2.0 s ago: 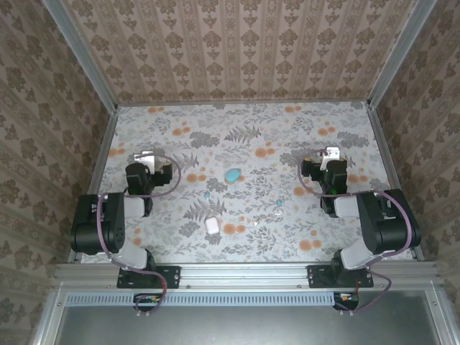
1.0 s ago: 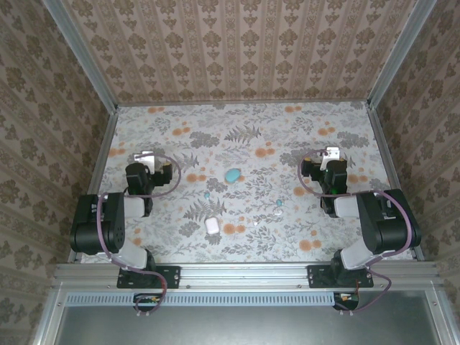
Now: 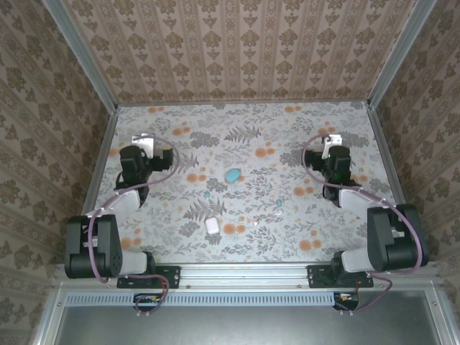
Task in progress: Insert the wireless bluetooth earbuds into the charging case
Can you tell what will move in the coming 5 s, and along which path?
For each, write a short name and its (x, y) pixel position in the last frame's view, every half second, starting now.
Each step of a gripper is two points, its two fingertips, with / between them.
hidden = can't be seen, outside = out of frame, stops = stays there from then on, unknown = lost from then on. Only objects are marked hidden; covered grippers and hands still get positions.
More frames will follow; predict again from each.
turquoise charging case: (232, 175) (232, 175) (232, 175) (232, 175) (232, 175) (238, 184) (245, 194) (247, 198) (248, 199) (249, 197) (250, 187)
robot's left gripper: (142, 147)/(167, 149) (206, 150)/(224, 161) (195, 164)/(211, 165) (175, 177)/(191, 176) (171, 178)/(188, 176) (170, 177)/(187, 175) (171, 177)/(188, 176) (171, 179)/(189, 179) (177, 174)/(195, 174) (180, 171)/(198, 173) (195, 169)/(208, 177)
robot's right gripper: (308, 150)/(334, 150) (287, 148)/(311, 152) (242, 171)/(263, 174) (230, 179)/(249, 181) (224, 175)/(240, 176) (228, 177)/(239, 176) (239, 195)/(247, 189) (242, 181)/(259, 173) (240, 202)/(258, 196) (243, 203)/(256, 198) (244, 196)/(251, 191)

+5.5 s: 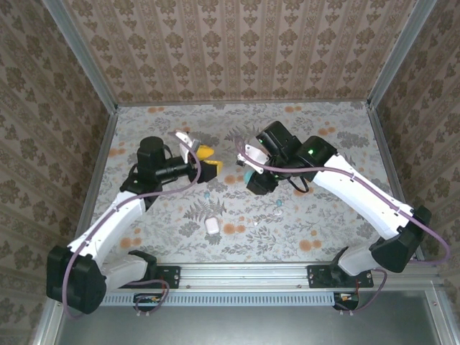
turquoise charging case: (251, 177) (249, 176) hidden hidden (242, 156) (242, 156) (241, 156) (240, 157) (244, 161) (245, 170) (241, 175)
robot's left gripper: (214, 153)/(222, 164) (235, 165)/(240, 165) (244, 173)/(247, 172) (242, 167)/(243, 165) (236, 157)/(237, 155) (234, 157)/(235, 154) (234, 157)/(234, 155) (232, 160)/(233, 158) (218, 156)/(222, 170) (232, 169)/(232, 187) (234, 168)/(234, 183)
robot's right gripper: (250, 185)/(255, 177) (248, 184)/(252, 176) (247, 179)/(251, 171) (245, 180)/(254, 164) (240, 168)/(251, 152) (238, 165)/(242, 156) (236, 168)/(243, 154) (236, 167)/(239, 158) (244, 172)/(245, 163) (244, 179)/(245, 169) (241, 184)/(242, 175)

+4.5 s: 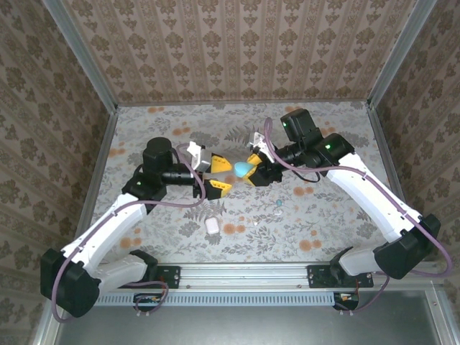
turquoise charging case: (245, 170) (241, 175) (241, 174) (241, 174) (242, 174) (242, 175) (235, 173) (232, 172) (231, 169) (230, 167) (223, 164)
robot's left gripper: (232, 169)/(232, 187) (234, 168)/(234, 184) (237, 170)/(237, 185) (238, 170)/(238, 185) (238, 171)/(238, 184) (238, 174)/(237, 182) (232, 173)/(232, 181) (229, 173)/(230, 181) (227, 171)/(228, 178) (226, 171)/(227, 178) (219, 167)/(220, 173)
robot's right gripper: (244, 178)/(245, 169) (241, 184)/(242, 175) (240, 183)/(241, 174) (241, 185)/(241, 176) (240, 184)/(241, 175) (240, 186)/(241, 171) (239, 181)/(242, 164) (235, 179)/(240, 163) (233, 167)/(241, 152) (233, 157)/(244, 143) (234, 155)/(246, 143)

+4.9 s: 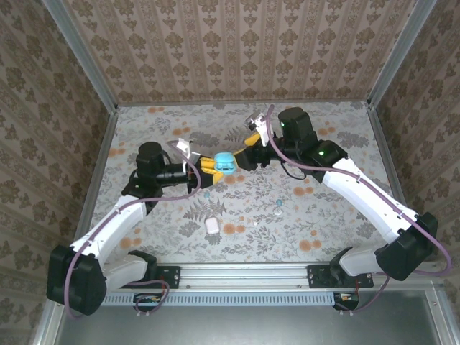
turquoise charging case: (225, 163) (213, 168) (201, 172) (196, 176) (196, 177) (196, 178) (196, 178) (195, 178) (197, 175) (220, 171) (237, 163)
robot's left gripper: (221, 167)/(222, 173) (207, 169)/(209, 175) (197, 177)/(200, 183) (193, 181)/(195, 187) (192, 181)/(195, 187) (192, 182)/(195, 188) (192, 182)/(194, 189) (192, 183)/(194, 189) (193, 180)/(195, 186) (215, 175)/(217, 181) (234, 169)/(236, 174)
robot's right gripper: (234, 155)/(246, 143) (244, 150)/(259, 144) (227, 178)/(238, 177) (211, 193)/(218, 193) (207, 194)/(215, 194) (202, 191)/(211, 190) (202, 194)/(210, 193) (205, 195)/(209, 194) (220, 188)/(223, 188) (246, 163)/(249, 164) (261, 154)/(265, 155)

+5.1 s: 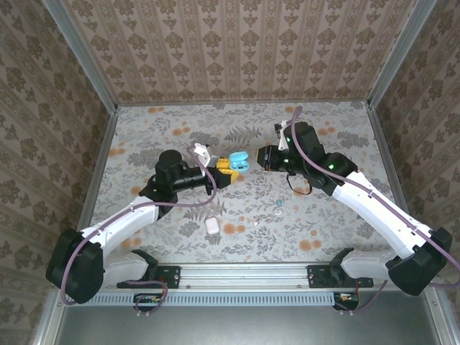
turquoise charging case: (239, 162) (238, 160) (236, 160) (235, 160) (234, 161) (233, 161) (233, 162) (226, 158) (222, 161) (223, 163) (223, 166)
turquoise earbud: hidden hidden hidden hidden hidden hidden (230, 167) (223, 163) (219, 166) stops
robot's left gripper: (235, 166)/(237, 172) (235, 163)/(237, 169) (233, 163)/(236, 169) (233, 164)/(236, 170) (232, 164)/(235, 170) (231, 165)/(234, 171) (230, 166)/(233, 172) (220, 162)/(224, 167) (218, 166)/(221, 171) (218, 167)/(222, 172) (218, 170)/(222, 175)
robot's right gripper: (258, 155)/(262, 156) (238, 159)/(242, 159) (232, 161)/(236, 161) (227, 161)/(231, 161) (226, 161)/(232, 161) (229, 160)/(236, 159) (233, 157)/(241, 156) (261, 151)/(273, 151) (277, 187)/(285, 188) (273, 198)/(280, 196) (278, 201)/(284, 198)

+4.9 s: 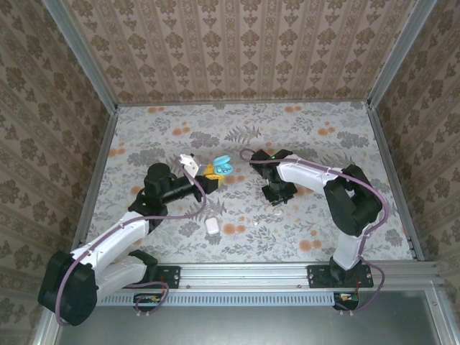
turquoise earbud: (279, 203) (279, 203) (279, 203) (277, 203) hidden hidden (287, 253) stops
robot's right gripper: (278, 202)/(285, 199) (275, 201)/(282, 198) (276, 202)/(282, 199) (276, 204)/(282, 201) (277, 203)/(280, 201) (274, 189)/(276, 188) (268, 181)/(272, 180) (285, 225)/(294, 225) (285, 244)/(294, 246) (285, 247)/(294, 249) (285, 253)/(294, 254)

